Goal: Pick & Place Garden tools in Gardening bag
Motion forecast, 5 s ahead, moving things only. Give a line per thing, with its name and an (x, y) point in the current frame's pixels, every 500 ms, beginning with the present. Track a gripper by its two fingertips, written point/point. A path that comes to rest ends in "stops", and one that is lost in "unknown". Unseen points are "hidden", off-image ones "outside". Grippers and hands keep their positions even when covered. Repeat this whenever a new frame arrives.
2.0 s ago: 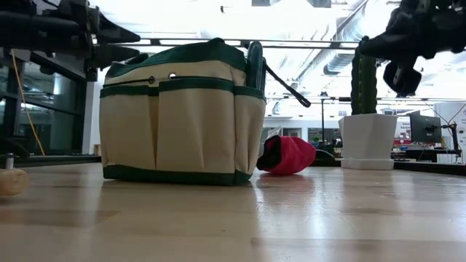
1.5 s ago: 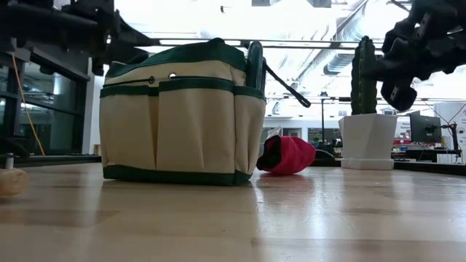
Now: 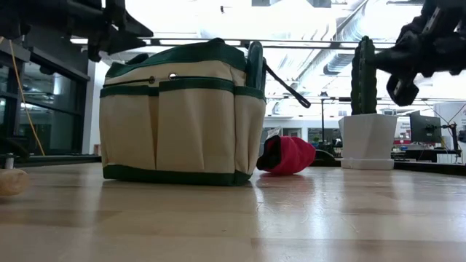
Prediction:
robot's left gripper: (147, 41)/(153, 33) (139, 51)/(148, 43) (124, 69)/(136, 65) (116, 111)/(127, 108) (112, 135)/(117, 136) (105, 146)/(114, 146) (117, 145)/(117, 146) (110, 151)/(104, 151) (112, 162)/(105, 162) (109, 170)/(102, 170) (109, 171)/(105, 171)

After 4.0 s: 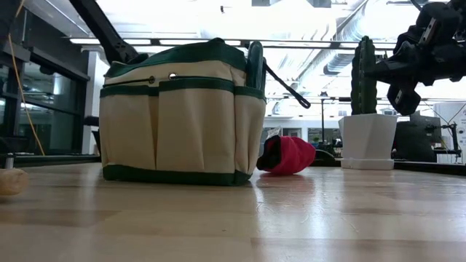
green-handled pruning shears: hidden hidden hidden hidden hidden hidden hidden hidden (131, 90) (131, 75) (124, 63)
robot's left gripper: (112, 162)/(105, 162) (109, 170)/(102, 170) (109, 171)/(105, 171) (111, 170)/(111, 171) (113, 155)/(113, 155) (123, 116)/(123, 116) (127, 82)/(127, 82) (133, 64)/(133, 64) (132, 27)/(132, 27) outside outside

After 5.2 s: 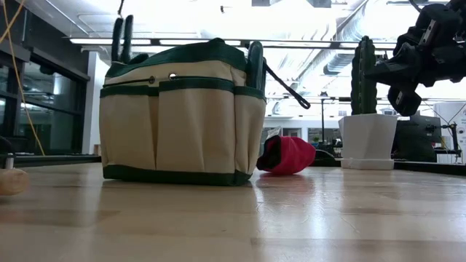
green-handled pruning shears: (119, 60) (107, 41) (84, 30) (78, 8) (83, 6) (81, 11) (94, 15) (105, 24) (119, 27) (118, 29) (114, 25)

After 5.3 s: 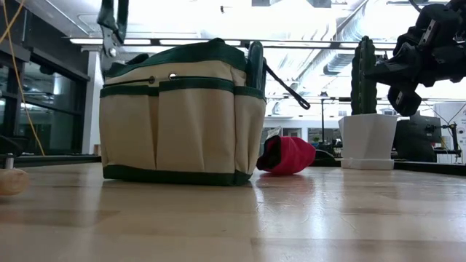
green-handled pruning shears: (112, 22) (129, 31) (122, 42) (118, 56) (118, 58) (124, 68) (129, 75) (134, 78) (131, 74) (126, 71) (118, 69)

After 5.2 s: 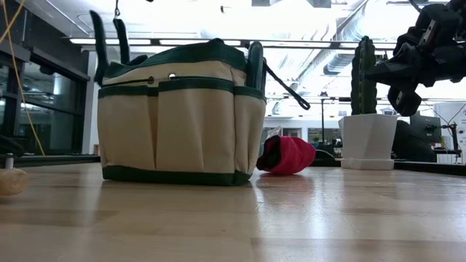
green-handled pruning shears: (114, 68) (113, 74) (122, 86) (119, 93) (121, 94) (123, 96) (125, 97) stops
robot's left gripper: outside outside outside (144, 6)/(144, 6) (144, 6)/(144, 6) (159, 19)/(148, 10) (158, 13)/(143, 0) (159, 14)/outside (152, 24)/(136, 4) (145, 28)/(131, 9) (130, 53)/(127, 40)

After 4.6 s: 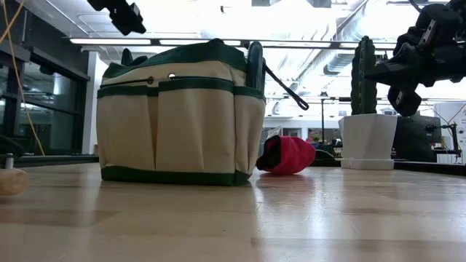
robot's left gripper: (143, 31)/(130, 12) (126, 57)/(125, 45) (113, 91)/(116, 83) (117, 114)/(123, 107) (116, 136)/(121, 132) (121, 151)/(127, 147) (125, 162)/(131, 157) (124, 168)/(130, 164) (125, 167)/(129, 165) (123, 167)/(125, 166) (130, 142)/(130, 141)

